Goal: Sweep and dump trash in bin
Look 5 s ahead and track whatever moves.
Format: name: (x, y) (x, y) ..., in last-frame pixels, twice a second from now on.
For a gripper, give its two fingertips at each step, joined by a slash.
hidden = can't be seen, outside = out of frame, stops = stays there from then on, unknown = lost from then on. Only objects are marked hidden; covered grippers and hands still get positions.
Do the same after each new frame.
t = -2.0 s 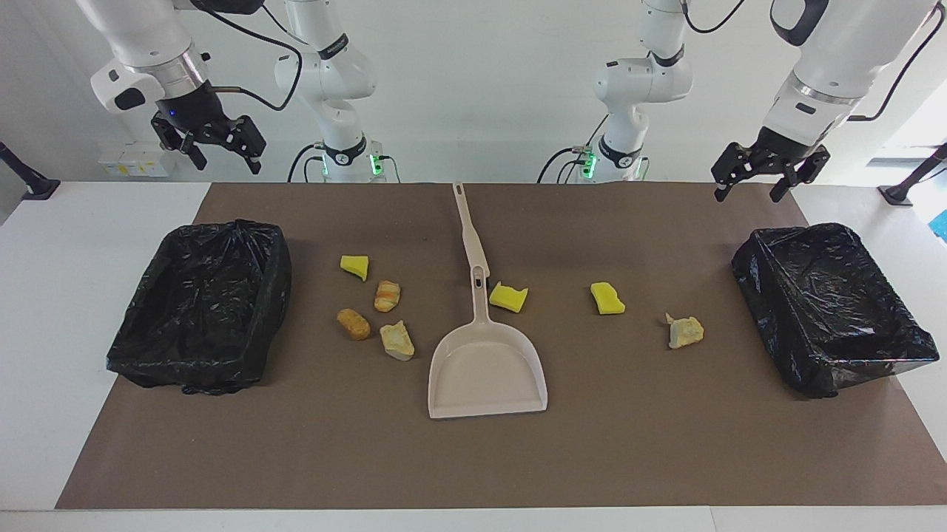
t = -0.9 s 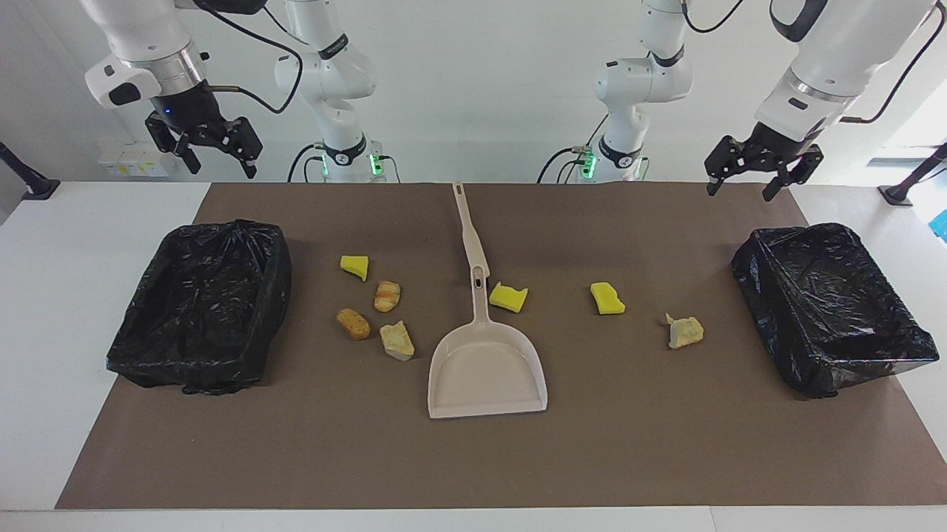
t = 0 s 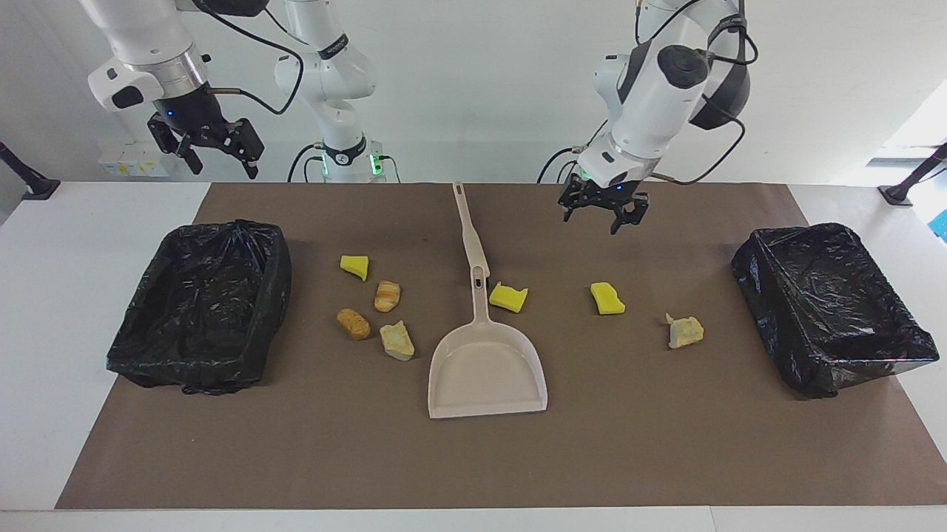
beige hand brush: (471, 236) (471, 236) (471, 236) (471, 236) (471, 236) (471, 236) (471, 236) (471, 236) (470, 237) (475, 240) (519, 241)
robot's left gripper: (571, 220)/(614, 231) (488, 217)/(527, 223) (448, 217)/(484, 217) (441, 226)/(476, 224) (443, 222)/(478, 218) (443, 219)/(473, 217) (440, 214)/(468, 211) (446, 214)/(469, 211) (447, 212)/(468, 210) (455, 215)/(465, 214) (492, 203)/(502, 201)
robot's right gripper: (201, 171)/(252, 175) (202, 170)/(253, 175) (202, 170)/(253, 175) (202, 170)/(253, 174) (202, 170)/(253, 174) (202, 170)/(253, 174) (202, 170)/(253, 174) (206, 173)/(257, 177) (249, 196)/(300, 197) (314, 236)/(362, 240) (372, 264)/(419, 269)

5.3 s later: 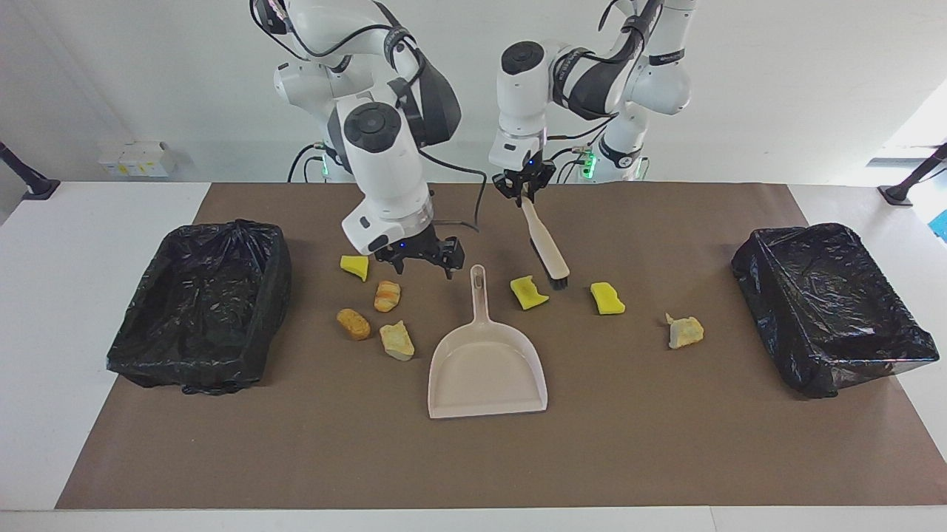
beige dustpan: (487, 362) (487, 362) (487, 362) (490, 359) (483, 335) (453, 290) (448, 271) (456, 266) stops
beige hand brush: (545, 242) (623, 284) (707, 312) (731, 319) (700, 319) (656, 312) (625, 302) (589, 291) (545, 274) (513, 254) (494, 242)
yellow sponge piece: (528, 291) (528, 291) (528, 291) (528, 291) (528, 291) (528, 291) (528, 291) (523, 290) (484, 267) (469, 253) (463, 246)
yellow and green sponge piece: (607, 299) (607, 299) (607, 299) (607, 299) (607, 299) (607, 299) (599, 291) (573, 278) (529, 262) (509, 253) (497, 249)
pale ragged bread chunk: (684, 331) (684, 331) (684, 331) (684, 331) (668, 332) (629, 334) (599, 324) (563, 311) (519, 291) (488, 280) (467, 273)
robot's left gripper: (522, 207)/(532, 204) (590, 240)/(601, 237) (679, 272)/(689, 269) (717, 277)/(728, 275) (683, 280)/(695, 281) (653, 274)/(665, 275) (626, 264)/(637, 267) (595, 254)/(606, 256) (551, 238)/(561, 241) (506, 212)/(515, 215) (480, 205)/(490, 206)
robot's right gripper: (405, 271)/(450, 275) (440, 286)/(484, 289) (454, 300)/(494, 299) (468, 300)/(482, 299) (444, 275)/(458, 269) (387, 254)/(396, 242) (389, 255)/(392, 243) (397, 254)/(400, 243) stops

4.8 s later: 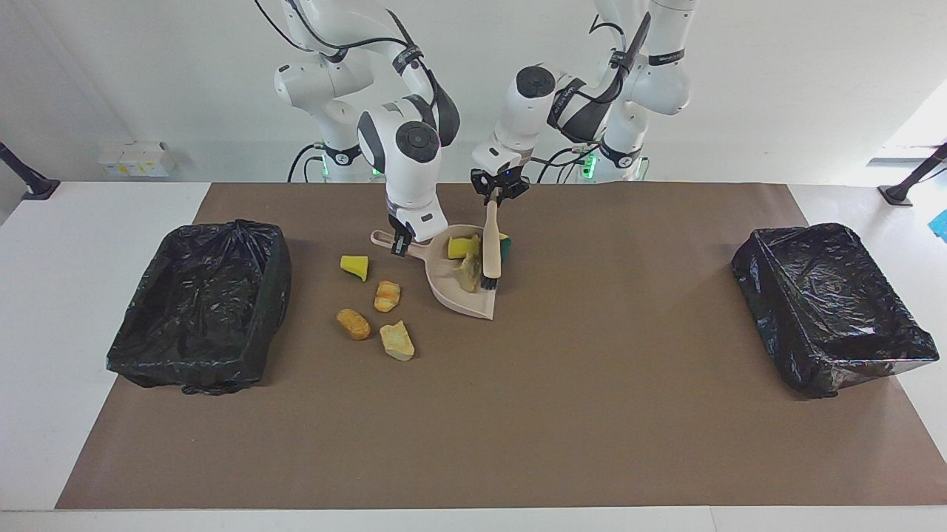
beige dustpan: (459, 269) (459, 269) (459, 269) (453, 281) (411, 292) (288, 285) (190, 254) (136, 268) (119, 276) stops
beige hand brush: (491, 239) (499, 248) (527, 253) (544, 248) (543, 245) (511, 230) (502, 226) (494, 225) stops
yellow sponge piece: (463, 247) (463, 245) (463, 245) (461, 254) (422, 262) (304, 255) (204, 227) (150, 242) (133, 254) (137, 258) (147, 263)
yellow and green sponge piece: (497, 248) (496, 250) (493, 251) (492, 264) (457, 271) (339, 262) (236, 232) (188, 251) (174, 262) (185, 267) (189, 270)
pale ragged bread chunk: (468, 273) (466, 272) (466, 272) (461, 283) (417, 294) (292, 287) (188, 257) (139, 271) (143, 285) (180, 289) (204, 294)
robot's left gripper: (485, 205)/(495, 206) (478, 208)/(488, 209) (504, 212)/(514, 211) (524, 210)/(534, 208) (523, 210)/(532, 208) (495, 192)/(505, 192) (487, 191)/(503, 190) (496, 209)/(530, 205) (547, 244)/(585, 242) (631, 251)/(674, 255) (698, 225)/(743, 228)
robot's right gripper: (402, 254)/(405, 244) (402, 254)/(405, 244) (402, 254)/(405, 244) (395, 260)/(400, 249) (347, 270)/(354, 259) (215, 262)/(225, 251) (110, 230)/(121, 218) (40, 241)/(52, 230) (20, 253)/(29, 240) (13, 254)/(19, 240) (26, 259)/(30, 244)

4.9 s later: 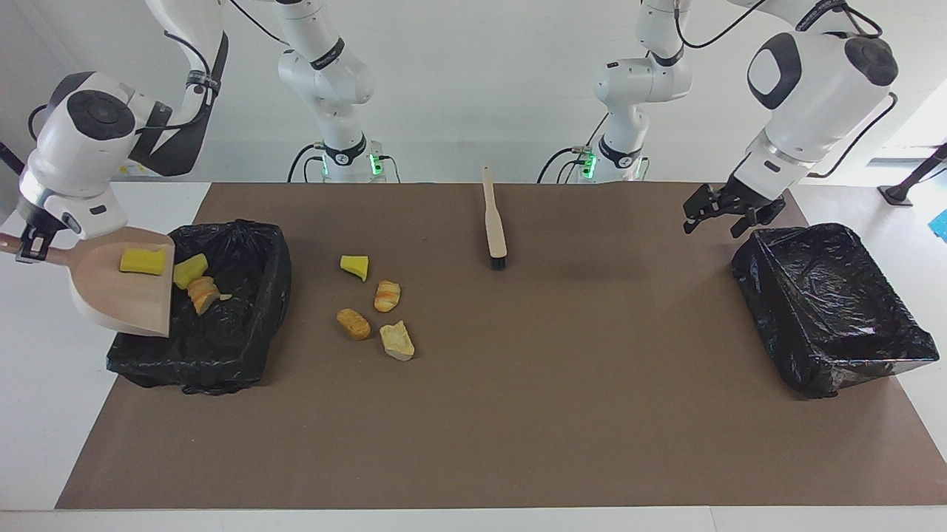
beige dustpan: (117, 278) (111, 273) (129, 261) (165, 245) (241, 275) (342, 301) (439, 320) (496, 327) (507, 346) (502, 358) (502, 359)
yellow sponge piece: (144, 262) (164, 269) (176, 281) (175, 301) stops
robot's left gripper: (689, 231)/(733, 234) (716, 205)/(763, 209) (709, 207)/(760, 211) (718, 208)/(769, 211) stops
robot's right gripper: (23, 259)/(28, 245) (21, 248)/(25, 233) (22, 213)/(29, 198) (71, 181)/(85, 170) (189, 206)/(207, 201) (335, 229)/(350, 228) (440, 254)/(455, 254) (496, 260)/(510, 260) (500, 284)/(513, 285) (496, 295)/(511, 295) (476, 276)/(519, 277)

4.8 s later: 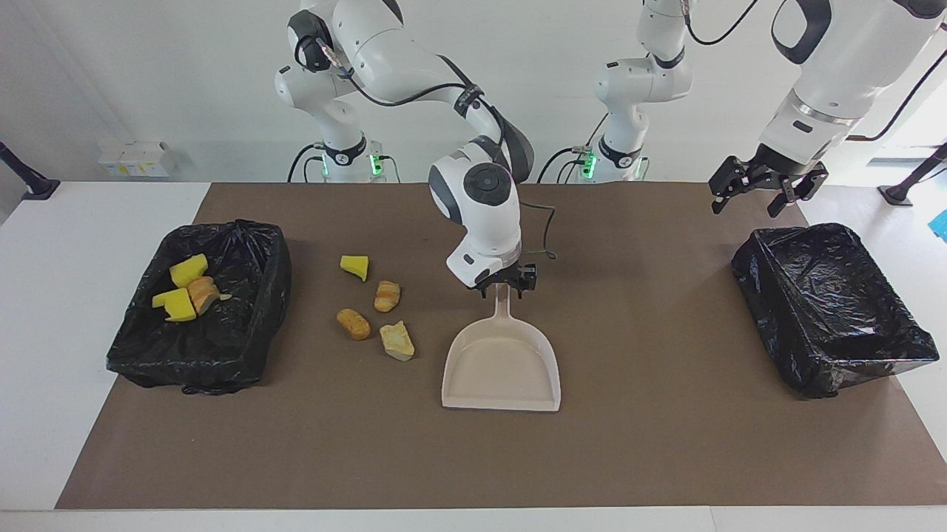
beige dustpan: (502, 359) (502, 359) (502, 359) (502, 359) (502, 359) (502, 359) (502, 359) (502, 359) (500, 360) (506, 368) (538, 385)
beige hand brush: (494, 225) (494, 225) (494, 225) (494, 225) (494, 225) (490, 223) (463, 219) (391, 229) (332, 256) (349, 264) (397, 264)
small yellow sponge piece: (355, 266) (355, 266) (355, 266) (355, 266) (355, 266) (355, 266) (355, 266) (355, 266) (355, 266) (370, 264) (418, 262)
striped golden bread piece: (386, 296) (386, 296) (386, 296) (386, 296) (386, 296) (386, 296) (386, 296) (386, 296) (386, 296) (392, 295) (415, 294)
robot's left gripper: (719, 210)/(771, 212) (718, 214)/(770, 216) (670, 248)/(722, 255) (588, 288)/(637, 299) (509, 294)/(553, 303) (497, 288)/(535, 294) (485, 285)/(520, 289) (487, 288)/(519, 292) (488, 289)/(512, 292) (498, 294)/(512, 296) (542, 309)/(556, 313)
robot's right gripper: (487, 295)/(518, 295) (454, 221)/(498, 223) (469, 182)/(508, 178) (473, 187)/(507, 183) (480, 190)/(503, 187) (487, 191)/(497, 189) (461, 177)/(471, 177) (396, 185)/(406, 186) (321, 210)/(333, 211) (347, 222)/(358, 223) (388, 220)/(399, 219)

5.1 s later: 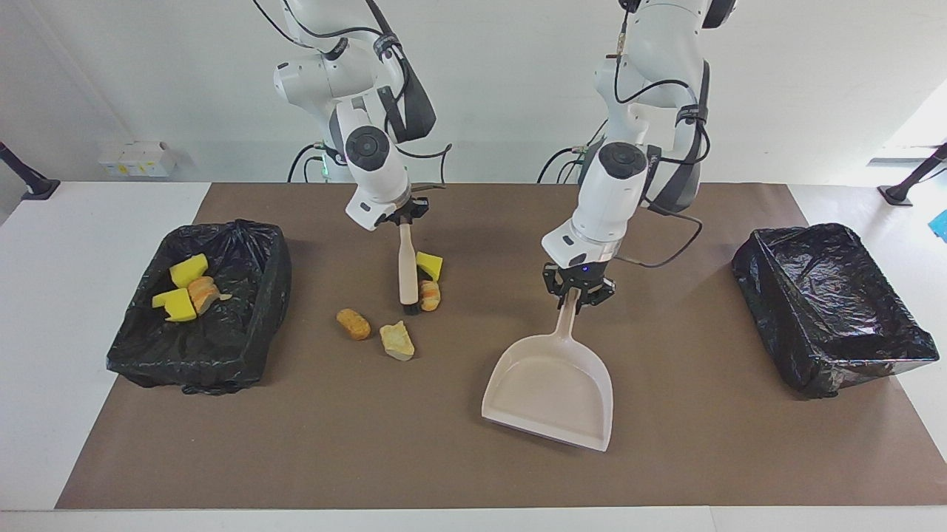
beige dustpan: (550, 386) (566, 345) (564, 310) (557, 301) (551, 298) (546, 297) (541, 298) (537, 299) (536, 296) (536, 289) (530, 282)
beige hand brush: (407, 265) (378, 272) (334, 305) (341, 310) (375, 296) (418, 284) (469, 275) (472, 262) (422, 250) (428, 252) (472, 256)
small yellow sponge piece: (429, 266) (404, 273) (365, 285) (374, 281) (398, 269) (423, 263) (441, 265) (444, 265) (444, 265) (455, 264) (496, 262)
striped golden bread piece: (428, 296) (432, 296) (432, 296) (432, 296) (433, 296) (454, 294) (506, 291) (534, 287) (535, 284) (536, 278) (530, 272)
oval brown nugget: (354, 324) (354, 324) (354, 324) (365, 319) (395, 307) (436, 299) (490, 298) (515, 299) (512, 295) (512, 286) (506, 276)
pale yellow bread wedge: (397, 340) (397, 340) (397, 340) (400, 340) (408, 341) (417, 340) stops
robot's left gripper: (560, 308)/(575, 312) (608, 278)/(621, 287) (631, 271)/(637, 283) (626, 268)/(631, 280) (625, 267)/(630, 279) (609, 268)/(614, 280) (605, 268)/(610, 280) (601, 274)/(606, 285) (605, 276)/(609, 288) (603, 274)/(605, 286) (595, 266)/(597, 277)
robot's right gripper: (398, 222)/(409, 221) (375, 225)/(386, 225) (324, 255)/(336, 254) (313, 266)/(325, 264) (348, 251)/(358, 249) (412, 238)/(422, 237) (472, 229)/(482, 228) (482, 218)/(492, 217) (409, 204)/(419, 205) (429, 208)/(438, 209) (484, 215)/(493, 215)

